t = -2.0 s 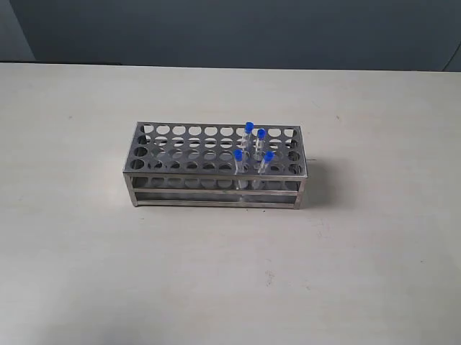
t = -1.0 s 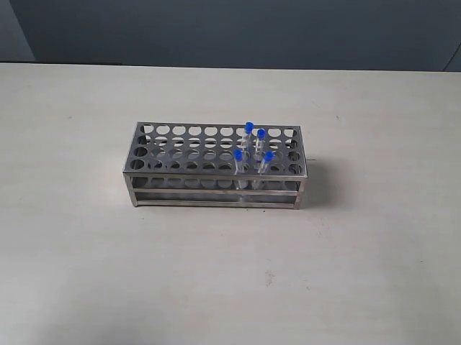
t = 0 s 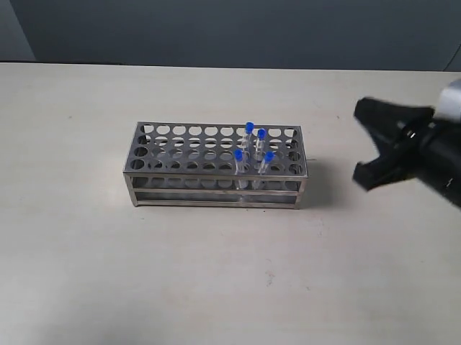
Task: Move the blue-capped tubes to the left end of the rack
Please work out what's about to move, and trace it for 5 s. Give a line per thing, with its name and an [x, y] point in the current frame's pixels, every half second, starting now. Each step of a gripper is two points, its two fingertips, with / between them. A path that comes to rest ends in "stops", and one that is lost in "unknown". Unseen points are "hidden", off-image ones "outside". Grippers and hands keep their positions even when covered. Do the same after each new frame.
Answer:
blue-capped test tube: [262, 171] [262, 171] [262, 171] [261, 165] [264, 41] [164, 73] [140, 106] [140, 105] [142, 108] [150, 121] [149, 124]
robot's right gripper: [357, 106]/[357, 106] [256, 169]/[277, 151] [247, 161]/[268, 146] [251, 152]/[258, 147] [252, 23]/[262, 16] [147, 61]/[154, 55] [125, 91]/[131, 85] [123, 95]/[130, 89] [126, 93]/[133, 88] [139, 110]/[145, 104] [136, 117]/[145, 109]

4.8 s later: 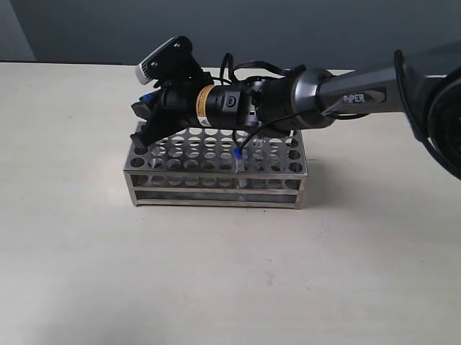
blue-capped test tube: [149, 121] [150, 129] stops
blue-capped test tube: [259, 148] [259, 149] [259, 149] [259, 149] [259, 149] [259, 149] [259, 149] [259, 149] [262, 138] [248, 66] [197, 99]
robot's right gripper: [135, 109]/[143, 103] [143, 95]/[153, 87] [251, 34]/[261, 27] [290, 116]/[295, 113] [264, 143]/[292, 129] [255, 130]/[282, 116] [251, 143]/[277, 129] [256, 136]/[267, 131] [258, 128]/[266, 124] [225, 32]/[235, 25] [140, 86]/[148, 79]

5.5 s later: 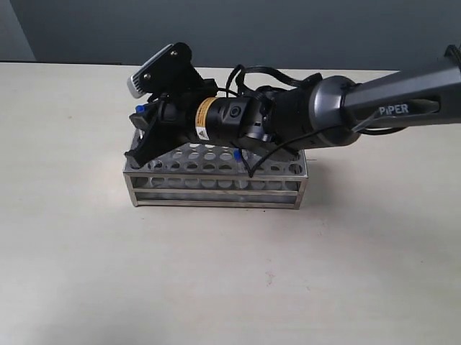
blue-capped test tube: [145, 133] [147, 142] [148, 147] stops
blue-capped test tube: hidden hidden [246, 142] [246, 142] [246, 142] [244, 141] [243, 139] hidden [143, 129] [142, 140] [144, 152]
robot's right gripper: [135, 120]/[142, 113] [129, 127]/[143, 114] [211, 31]/[229, 21] [237, 104]/[255, 94] [237, 124]/[262, 112] [235, 129]/[255, 119] [237, 124]/[244, 120] [192, 50]/[200, 46] [119, 89]/[126, 82] [116, 112]/[122, 106] [115, 138]/[129, 122]

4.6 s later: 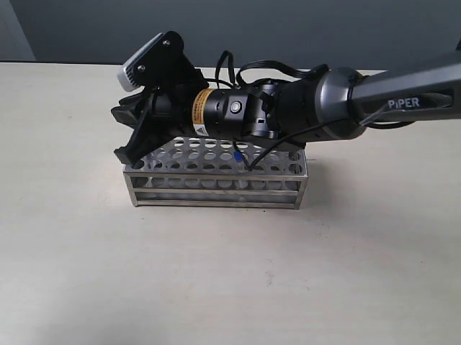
blue-capped test tube: [142, 142] [144, 155] [145, 160] [144, 160] [144, 160] [144, 160] [144, 160] [144, 160] hidden hidden hidden
blue-capped test tube: [240, 170] [240, 170] [240, 170] [240, 170] [240, 170] [239, 146] [238, 116] [170, 110] [138, 123] [136, 142] [137, 159]
robot's right gripper: [116, 112]/[123, 106] [114, 134]/[129, 117] [196, 65]/[216, 50] [229, 144]/[248, 131] [228, 166]/[245, 154] [227, 153]/[233, 149] [221, 91]/[229, 86] [136, 68]/[145, 60] [105, 102]/[113, 95] [109, 130]/[116, 123] [112, 152]/[124, 139]

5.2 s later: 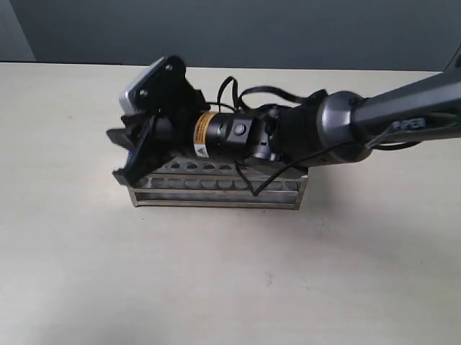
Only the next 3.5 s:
robot's right gripper: [110, 134]/[125, 119] outside [457, 95]/[458, 95] outside outside outside outside outside

